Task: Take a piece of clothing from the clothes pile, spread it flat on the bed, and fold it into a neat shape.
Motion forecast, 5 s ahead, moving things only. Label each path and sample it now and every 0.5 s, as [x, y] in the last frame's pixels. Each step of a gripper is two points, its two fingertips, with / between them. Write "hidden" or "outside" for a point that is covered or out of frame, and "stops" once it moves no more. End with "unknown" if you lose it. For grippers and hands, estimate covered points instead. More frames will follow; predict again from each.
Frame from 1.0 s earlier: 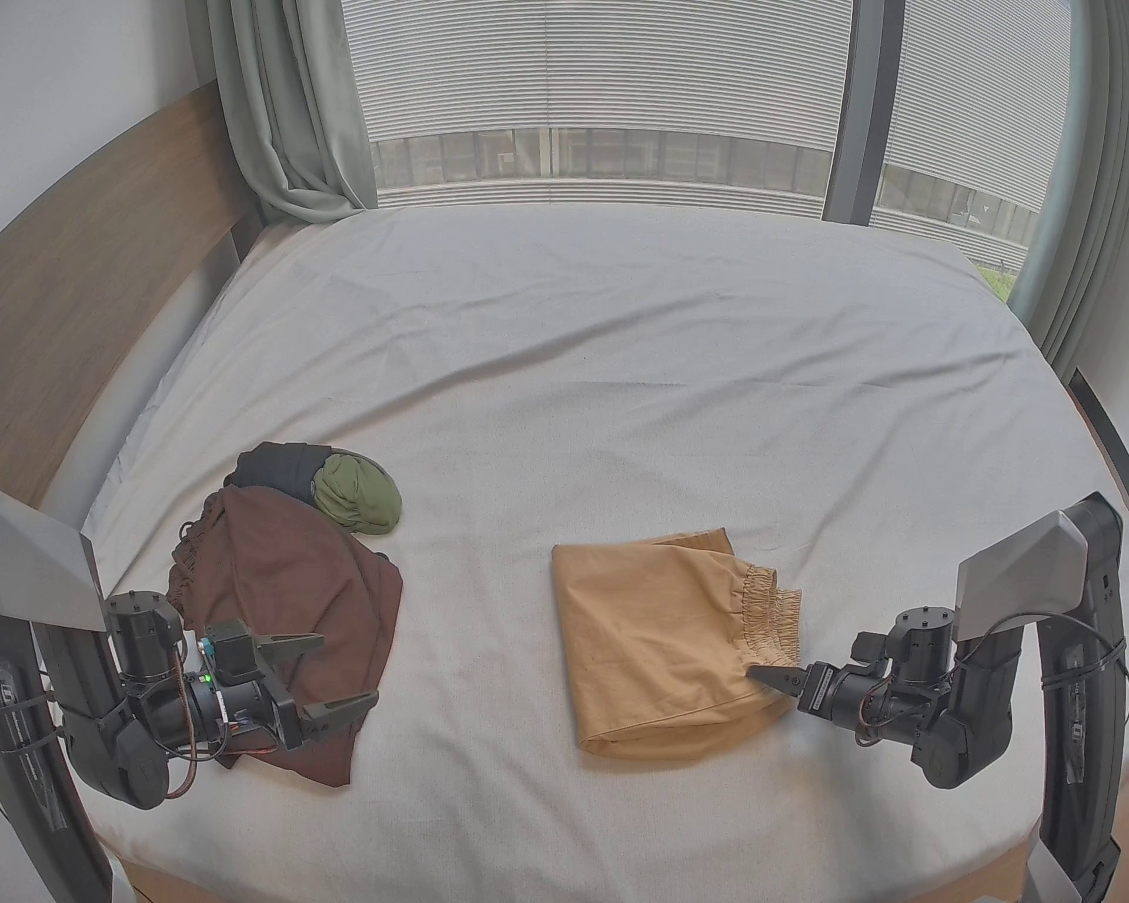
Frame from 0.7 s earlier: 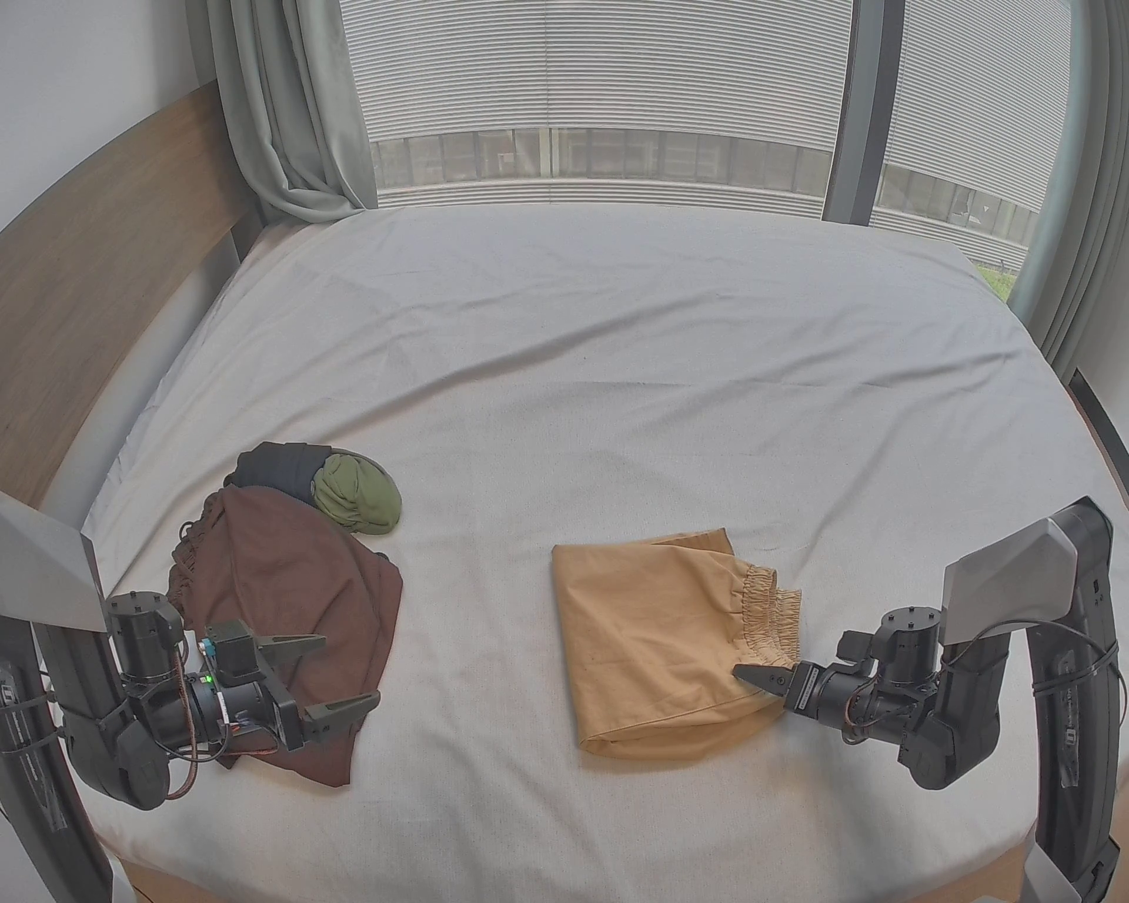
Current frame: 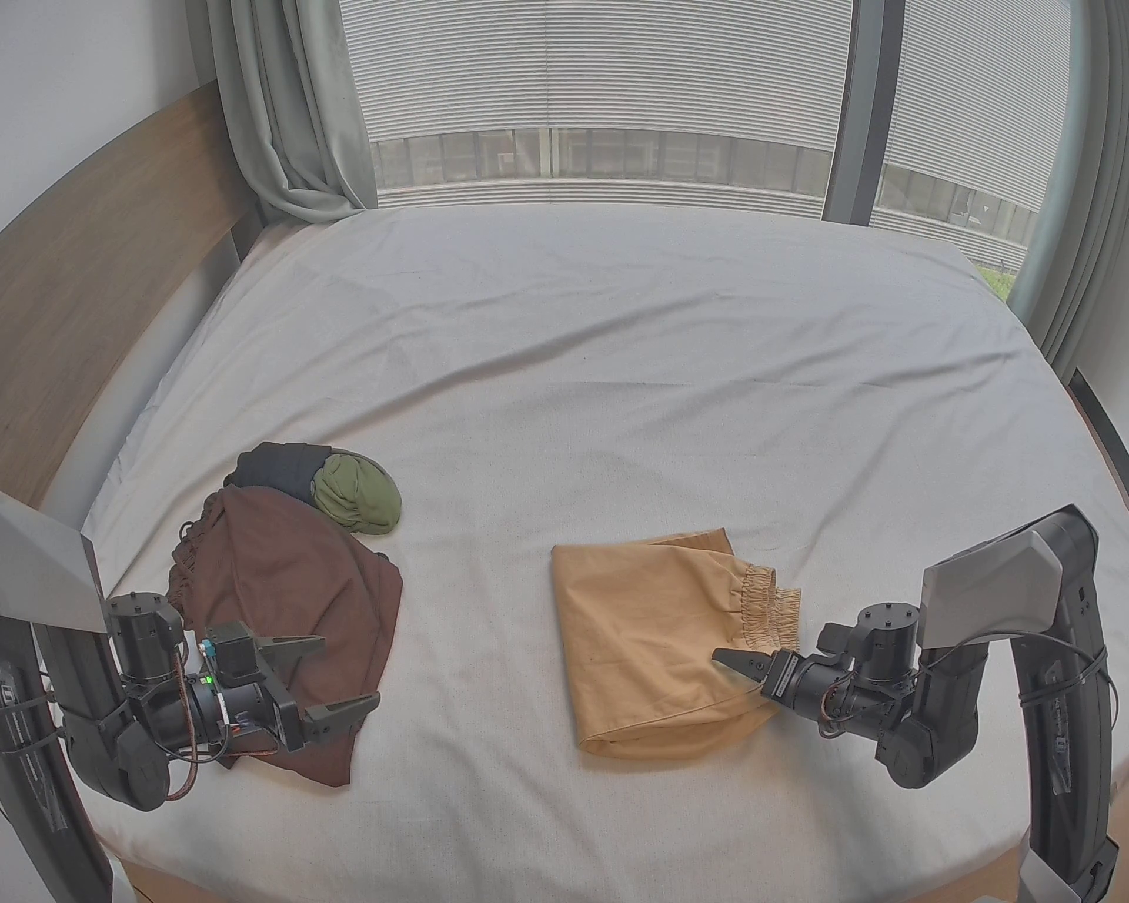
tan shorts: [669, 645] [667, 645] [664, 635] [661, 594] [657, 552] [650, 498] [640, 447] [642, 443] [660, 465] [670, 489] [677, 508]
robot's right gripper: [718, 650]/[762, 673] [731, 662]/[740, 667] [725, 651]/[736, 656] [724, 585]/[733, 592] [700, 523]/[709, 530] [677, 446]/[687, 454] [659, 382]/[669, 392] [660, 372]/[669, 382] [705, 424]/[715, 433] [718, 495]/[728, 503] [719, 508]/[761, 535]

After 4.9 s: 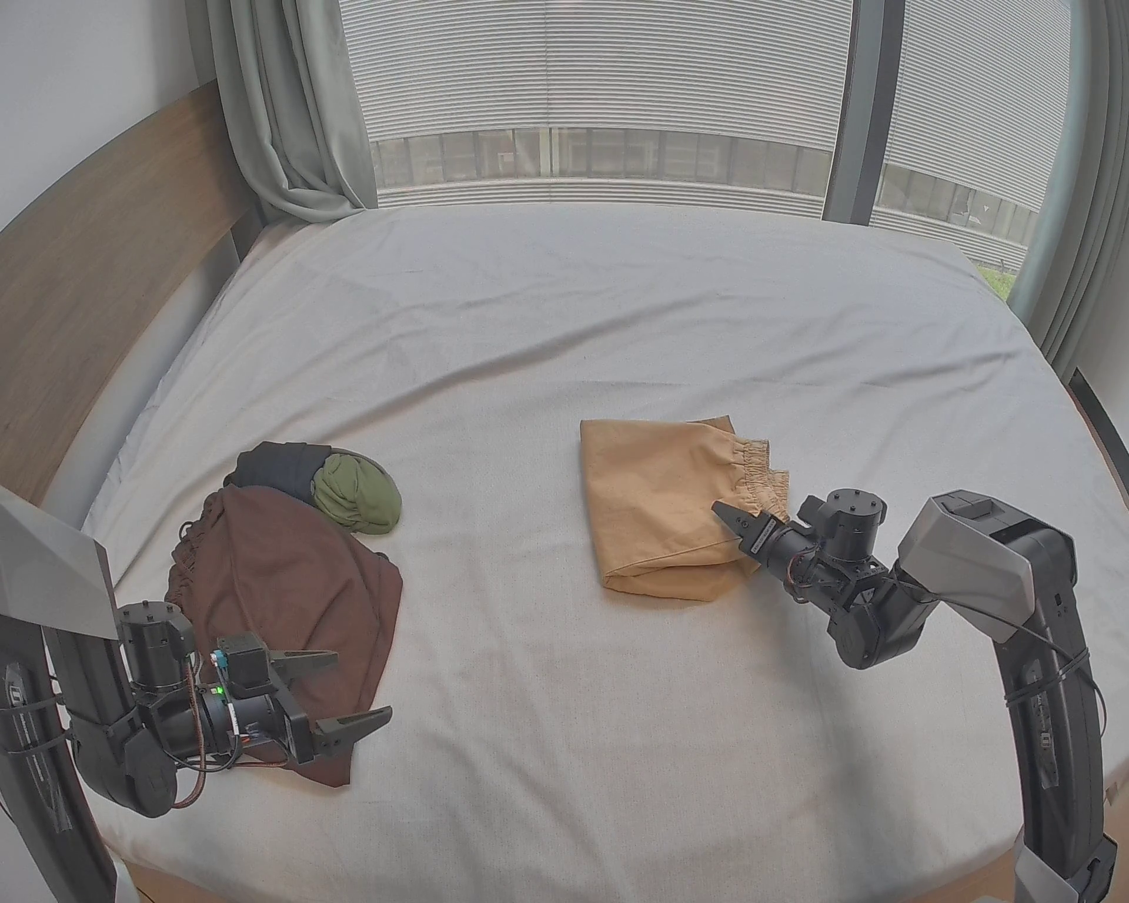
robot's left gripper: [336, 655]/[387, 710] [338, 655]/[388, 710] [338, 654]/[389, 709] [338, 651]/[389, 707] [333, 614]/[385, 671] [262, 566]/[316, 649] [204, 642]/[258, 733] [175, 772]/[238, 888] [86, 757]/[169, 828] [54, 751]/[138, 799] [56, 754]/[139, 801]
robot's right gripper: [719, 503]/[752, 525] [711, 544]/[762, 565] [685, 464]/[735, 490] [693, 502]/[740, 527] [752, 467]/[804, 488] [930, 533]/[982, 519] [1023, 555]/[1068, 525] [1080, 677]/[1122, 623] [1075, 726]/[1128, 699] [1086, 731]/outside [1083, 736]/outside

